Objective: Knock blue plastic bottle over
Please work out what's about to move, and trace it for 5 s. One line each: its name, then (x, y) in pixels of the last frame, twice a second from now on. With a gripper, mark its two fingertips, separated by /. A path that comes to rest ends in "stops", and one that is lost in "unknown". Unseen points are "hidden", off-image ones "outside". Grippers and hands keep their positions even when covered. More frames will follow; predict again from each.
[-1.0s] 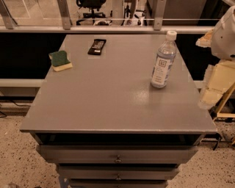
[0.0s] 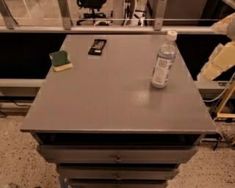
clear plastic bottle with white cap: (164, 61) (164, 61) (164, 61) (164, 61) (164, 61) (164, 61) (164, 61) (164, 60) (165, 57) (160, 47) (156, 37)
robot gripper with yellow fingers: (200, 79)/(213, 28) (190, 70)/(211, 25) (171, 66)/(198, 26) (164, 61)/(194, 19) (163, 59)/(192, 23) (160, 59)/(189, 30) (159, 62)/(185, 39) (159, 64)/(180, 46) (160, 62)/(171, 53) (156, 52)/(166, 41) (151, 42)/(160, 30)

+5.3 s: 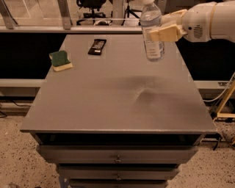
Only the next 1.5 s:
clear plastic bottle with white cap: (152, 30) (144, 51) (138, 67) (135, 75)
robot gripper with yellow fingers: (148, 35)/(156, 22) (140, 55)/(143, 42) (134, 70)/(134, 57) (131, 79)/(130, 65)

